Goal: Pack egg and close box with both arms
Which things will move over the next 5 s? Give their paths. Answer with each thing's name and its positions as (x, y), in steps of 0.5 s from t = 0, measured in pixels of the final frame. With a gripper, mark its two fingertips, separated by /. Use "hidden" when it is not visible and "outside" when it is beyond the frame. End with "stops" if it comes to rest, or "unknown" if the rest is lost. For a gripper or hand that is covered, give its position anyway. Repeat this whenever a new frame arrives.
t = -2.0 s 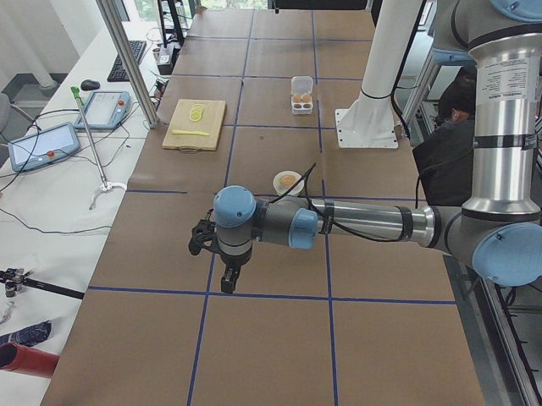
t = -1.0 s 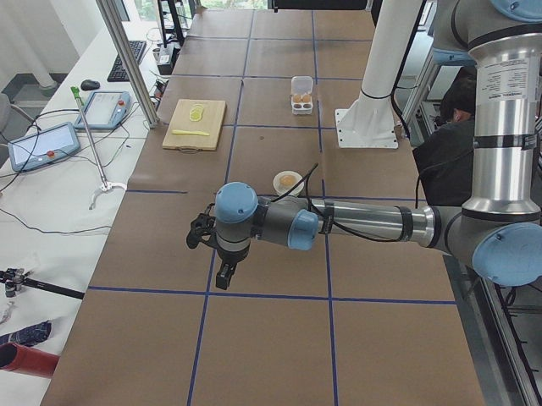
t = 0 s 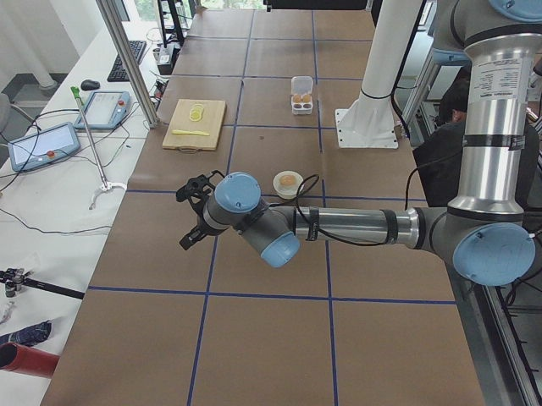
brown egg: (288, 180) hidden hidden hidden hidden (286, 181) (285, 183) (285, 181) (281, 178) (273, 173) (266, 167)
robot's left gripper: (189, 244)/(213, 225) (214, 218)/(232, 198) (250, 189)/(255, 169) (270, 186)/(271, 169) (282, 188)/(282, 174) (289, 189)/(288, 175) (288, 189)/(288, 175) (288, 189)/(288, 176) (287, 191)/(287, 178) (286, 189)/(286, 180) (272, 179)/(274, 171)

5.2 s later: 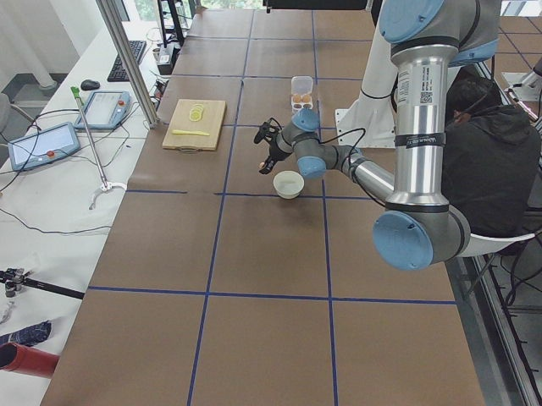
brown egg: (263, 166) (258, 134) (261, 111) (278, 103) (289, 97) (292, 96) (296, 95) (296, 100) (297, 104) stops
robot's left gripper: (263, 173)/(267, 165) (251, 138)/(259, 133) (254, 107)/(263, 104) (279, 99)/(288, 98) (293, 92)/(301, 91) (295, 90)/(303, 90) (293, 91)/(303, 90) (291, 91)/(305, 90) (280, 91)/(295, 90) (263, 98)/(278, 95) (232, 133)/(250, 126)

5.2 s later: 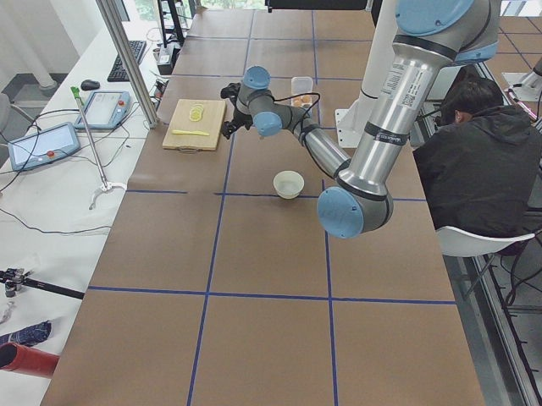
robot's left gripper: (221, 147)/(239, 138) (200, 215)/(216, 198) (204, 285)/(220, 259) (215, 303)/(231, 273) (219, 300)/(232, 269) (217, 296)/(230, 265) stops
robot's right gripper: (271, 12)/(268, 5) (271, 12)/(268, 5) (269, 11)/(266, 4) (275, 28)/(274, 25) (286, 52)/(286, 51) (299, 79)/(299, 78) (300, 93)/(300, 91) (290, 85)/(291, 83) (280, 64)/(280, 62) (274, 34)/(273, 31) (275, 14)/(274, 10)

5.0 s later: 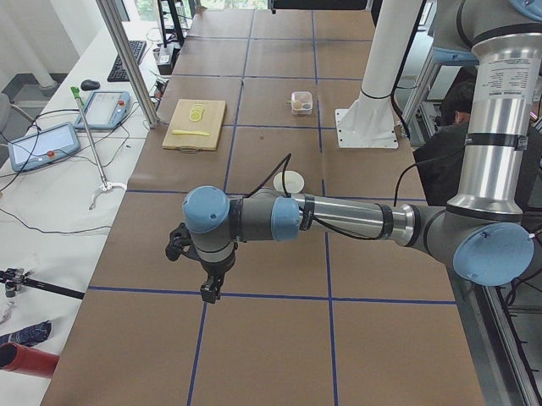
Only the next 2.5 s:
robot's right gripper: (275, 13)/(274, 10) (275, 9)/(274, 1) (276, 8)/(274, 0) (277, 6)/outside stops

